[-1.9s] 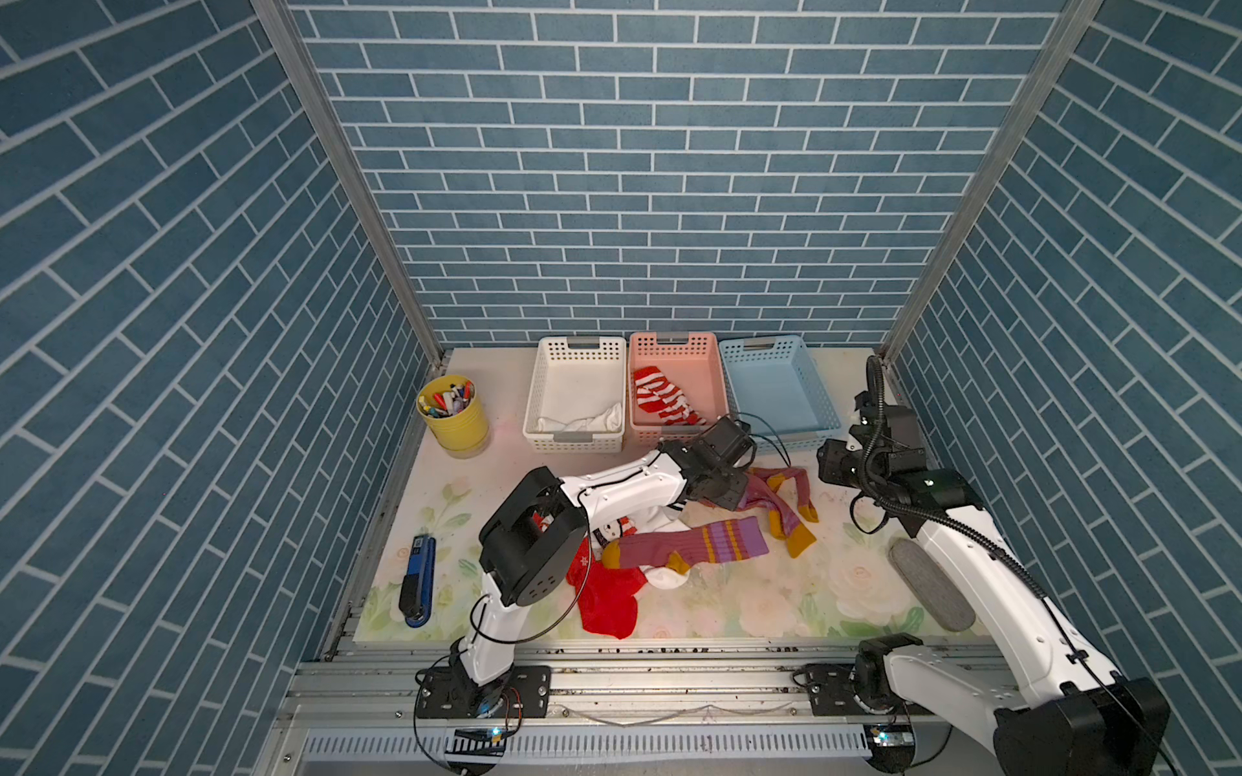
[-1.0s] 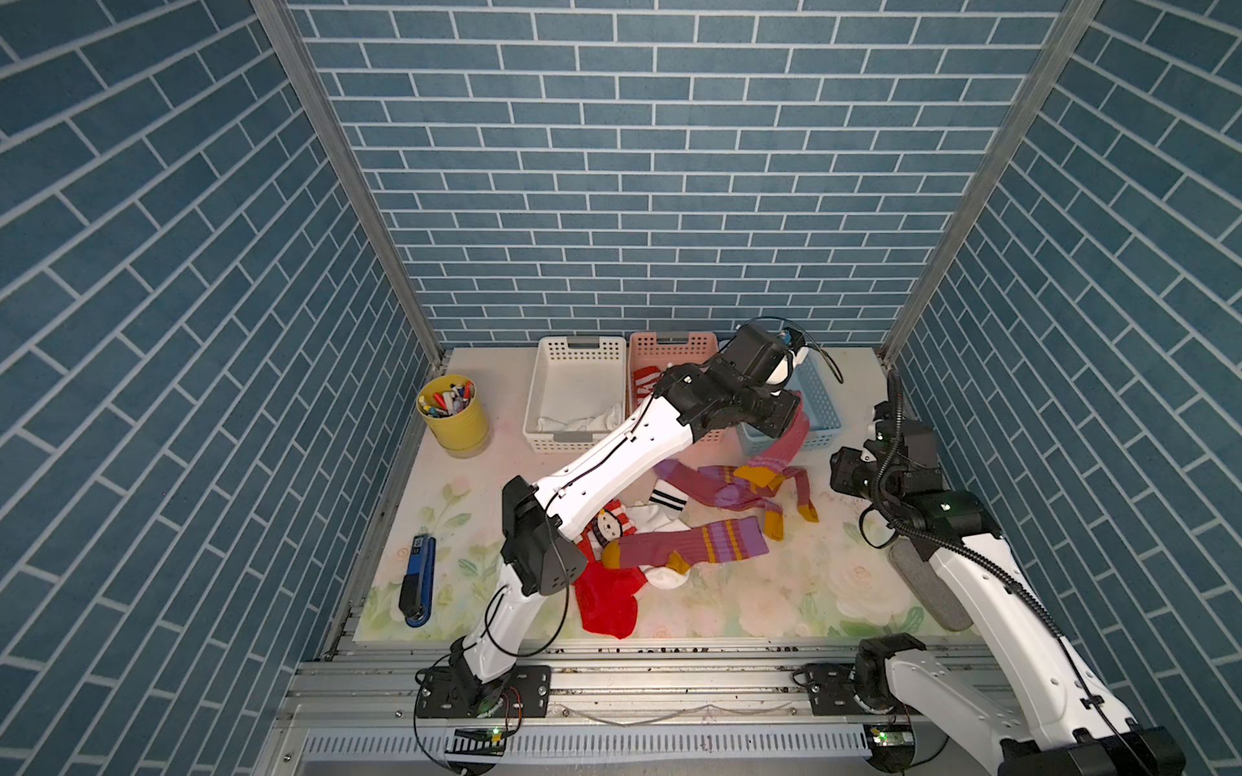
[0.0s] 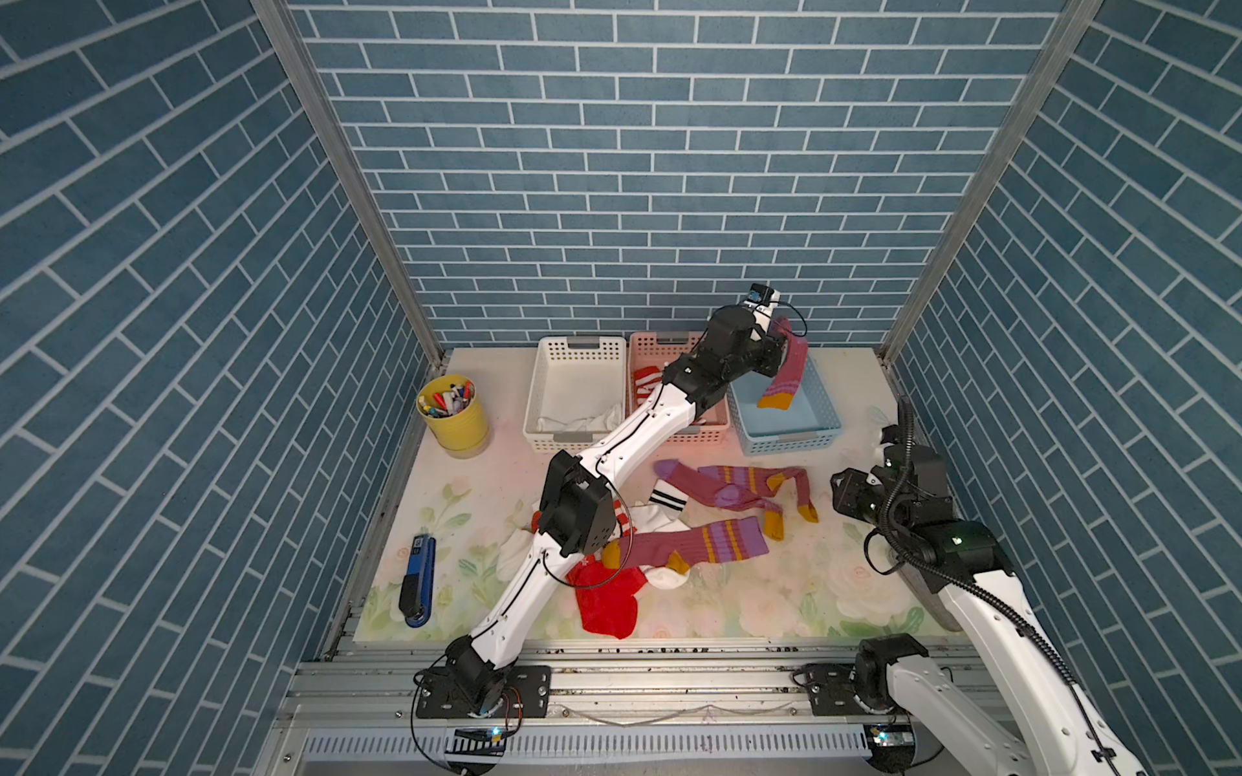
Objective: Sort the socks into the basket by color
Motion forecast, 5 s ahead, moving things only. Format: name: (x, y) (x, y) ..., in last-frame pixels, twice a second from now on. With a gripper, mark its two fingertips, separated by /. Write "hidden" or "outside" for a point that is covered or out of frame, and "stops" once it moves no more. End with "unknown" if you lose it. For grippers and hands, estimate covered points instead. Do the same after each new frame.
maroon sock with yellow toe: (786, 369) (771, 407) stops
maroon sock with purple cuff: (724, 491) (724, 491) (724, 491) (724, 491) (724, 491) (725, 490) (726, 487) (730, 484) (761, 475) (783, 454) (777, 403)
robot's left gripper: (780, 333)/(783, 334) (764, 341)/(794, 352) (731, 347)/(766, 357) (672, 397)/(709, 410) (630, 455)/(666, 464) (625, 460)/(661, 468) stops
robot's right gripper: (834, 478)/(852, 484) (833, 484)/(851, 491) (826, 490)/(844, 496) (814, 493)/(832, 500) (772, 507)/(796, 512) (759, 503)/(783, 506) (763, 508)/(775, 510) (771, 494)/(772, 494) (781, 470)/(782, 470) (792, 412)/(793, 412) (793, 354)/(794, 354)

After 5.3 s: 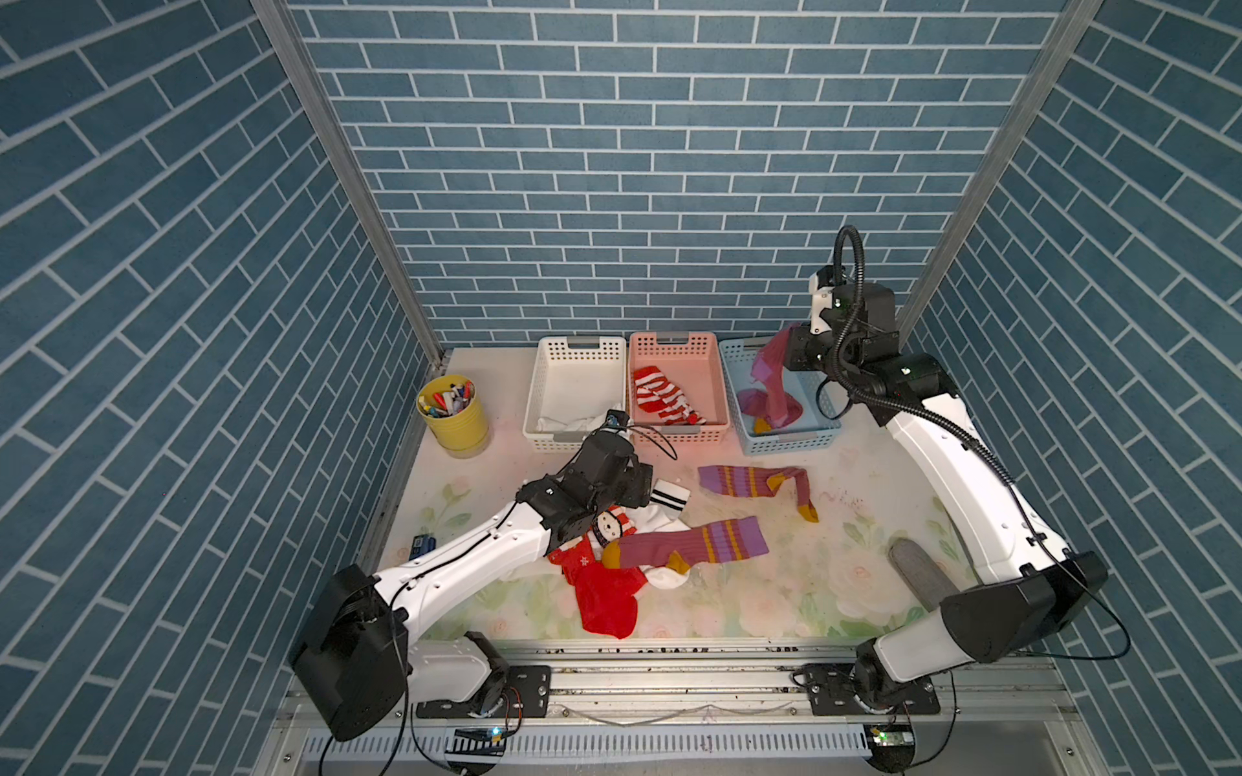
maroon sock with purple cuff: (774, 376) (766, 372) (757, 369) (769, 404) stops
robot's left gripper: (614, 464)/(651, 471) (611, 469)/(648, 476) (610, 470)/(648, 476) (610, 471)/(648, 478) (613, 475)/(651, 482) (636, 508)/(673, 519) (676, 520)/(711, 535) (701, 534)/(731, 554) (708, 543)/(736, 565) (714, 549)/(734, 565) (723, 553)/(727, 556)
robot's right gripper: (795, 334)/(796, 334) (794, 301)/(795, 301) (778, 336)/(784, 336) (780, 356)/(793, 358) (782, 381)/(796, 383) (789, 430)/(804, 433) (793, 442)/(809, 447) (814, 447)/(837, 454) (837, 445)/(861, 454) stops

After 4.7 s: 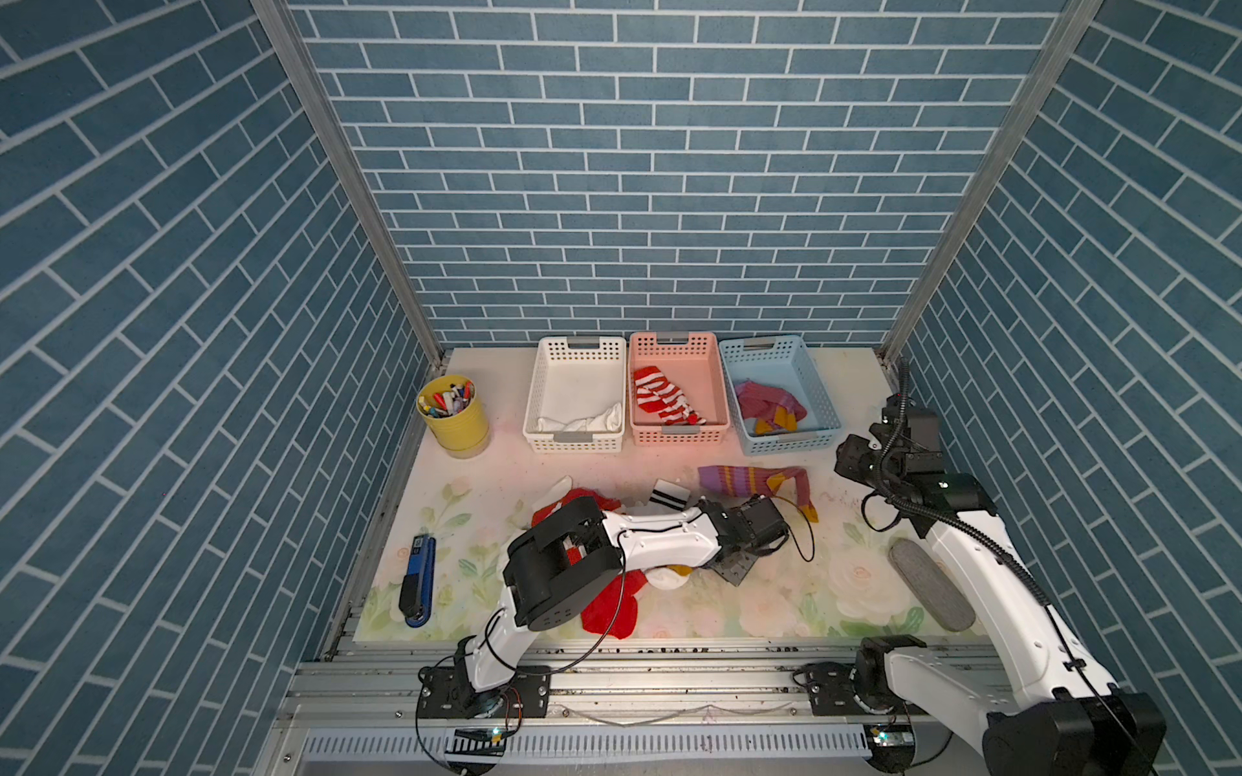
long purple sock with yellow stripes: (687, 545) (694, 544) (707, 526) (745, 464) (768, 405) (792, 367) (787, 369) (776, 378) (777, 386) (778, 389) (774, 398)
robot's left gripper: (719, 552)/(730, 561) (729, 542)/(731, 544) (741, 503)/(742, 505) (750, 429)/(752, 431) (763, 384)/(765, 385) (794, 317)/(796, 318) (777, 331)/(780, 332) (752, 327)/(763, 331) (773, 343)/(778, 345) (785, 352)/(789, 354) (775, 362)/(794, 372)
robot's right gripper: (840, 449)/(864, 458) (841, 455)/(865, 465) (842, 461)/(866, 471) (841, 471)/(864, 480) (835, 480)/(858, 489) (834, 483)/(856, 492) (835, 491)/(857, 501) stops

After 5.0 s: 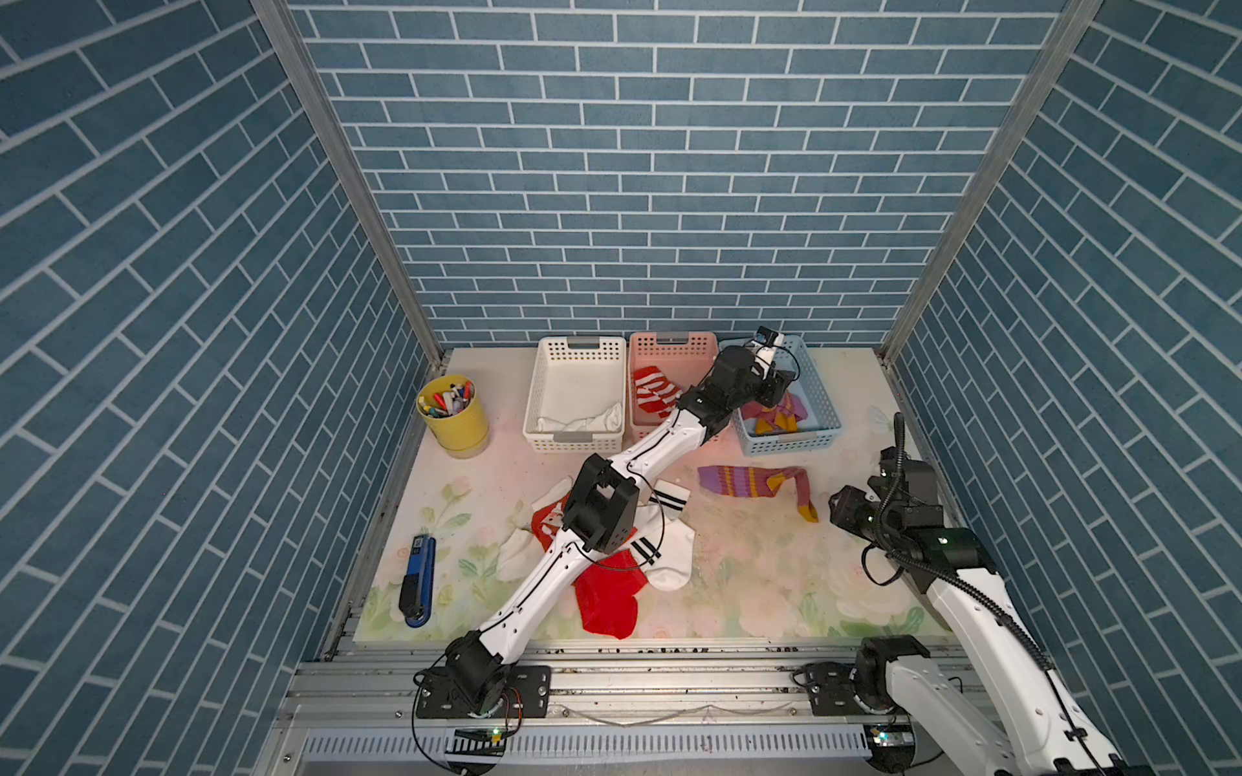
long purple sock with yellow stripes: (763, 485) (763, 485) (763, 485) (763, 485) (763, 485) (763, 485) (759, 485) (766, 478) (802, 444) (794, 401) (781, 394)
robot's left gripper: (775, 362)/(794, 372) (761, 366)/(782, 378) (703, 364)/(730, 376) (633, 432)/(663, 442) (611, 455)/(641, 464) stops
robot's right gripper: (832, 500)/(853, 510) (826, 498)/(848, 508) (810, 494)/(845, 509) (792, 480)/(826, 492) (778, 471)/(811, 481) (764, 473)/(795, 480) (779, 478)/(786, 480) (790, 471)/(792, 472) (808, 433)/(810, 434) (801, 380)/(804, 381) (772, 352)/(774, 352)

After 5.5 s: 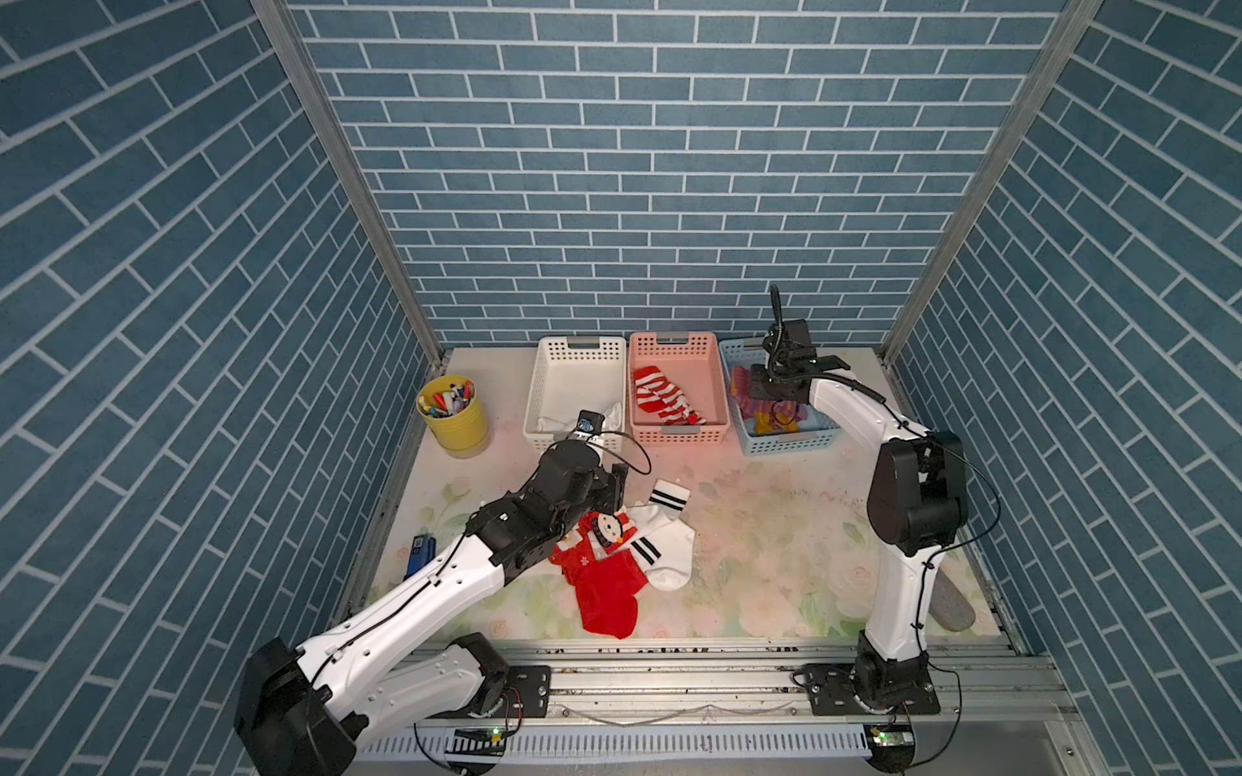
robot's left gripper: (595, 459)/(627, 467) (594, 461)/(626, 469) (593, 462)/(625, 470) (589, 463)/(621, 471) (585, 464)/(620, 472) (580, 466)/(617, 473) (571, 474)/(610, 480) (568, 491)/(610, 495) (584, 514)/(618, 518) (593, 514)/(622, 518) (606, 514)/(616, 516)
robot's right gripper: (759, 385)/(761, 385) (778, 393)/(780, 393) (781, 398)/(783, 398) (777, 397)/(779, 397) (772, 394)/(784, 396) (778, 363)/(804, 368) (760, 418)/(788, 421) (742, 455)/(770, 458) (734, 465)/(760, 467) stops

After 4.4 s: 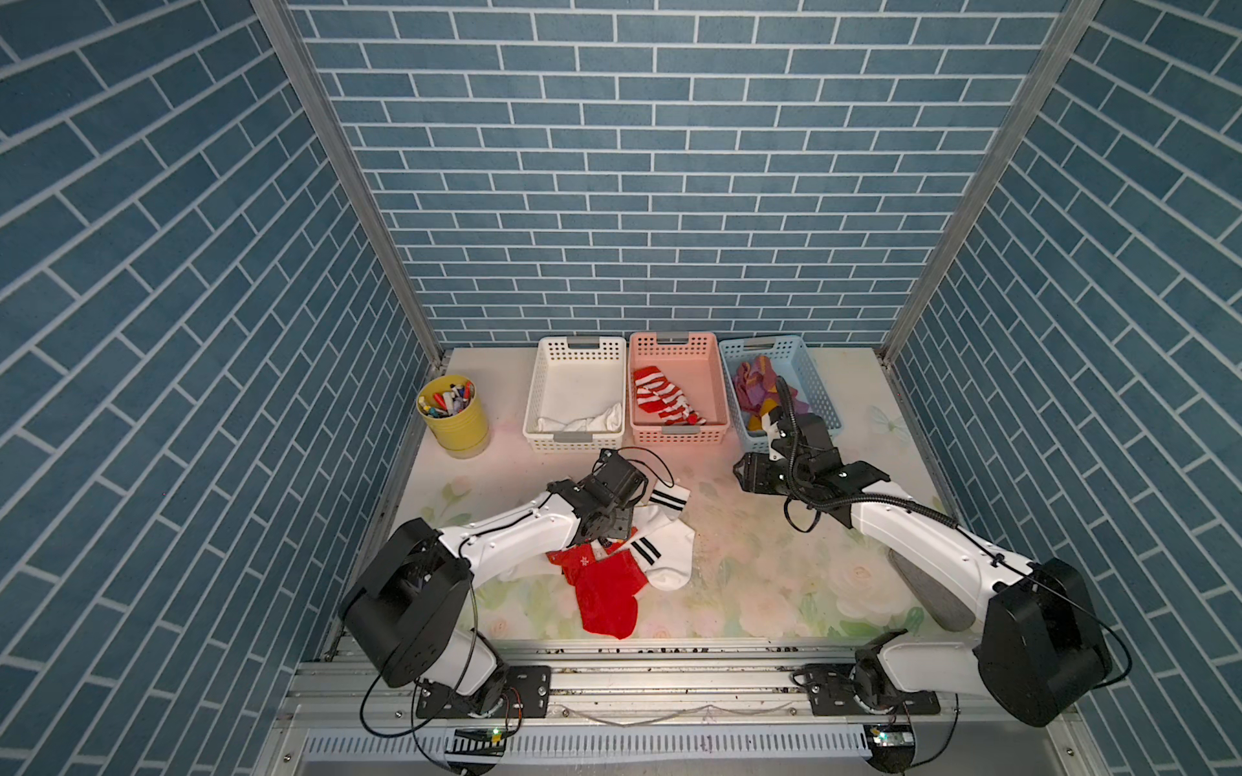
red striped Santa sock: (603, 528) (603, 528) (606, 525) (623, 501) (662, 444) (675, 411) (689, 379) (693, 363) (684, 372) (675, 382) (670, 388)
robot's left gripper: (591, 514)/(622, 518) (602, 513)/(618, 516) (614, 512)/(615, 512) (630, 477)/(631, 477) (652, 426)/(653, 426) (679, 374)/(681, 374) (685, 339)/(686, 340) (678, 340)/(682, 341) (663, 361)/(681, 364) (619, 378)/(643, 381) (577, 447)/(603, 448)
robot's right gripper: (734, 469)/(760, 472) (735, 470)/(761, 473) (736, 469)/(761, 472) (737, 471)/(763, 474) (742, 473)/(767, 475) (753, 477)/(779, 480) (763, 483)/(789, 487) (767, 490)/(794, 494) (763, 493)/(789, 496) (742, 499)/(768, 501) (696, 506)/(720, 503)

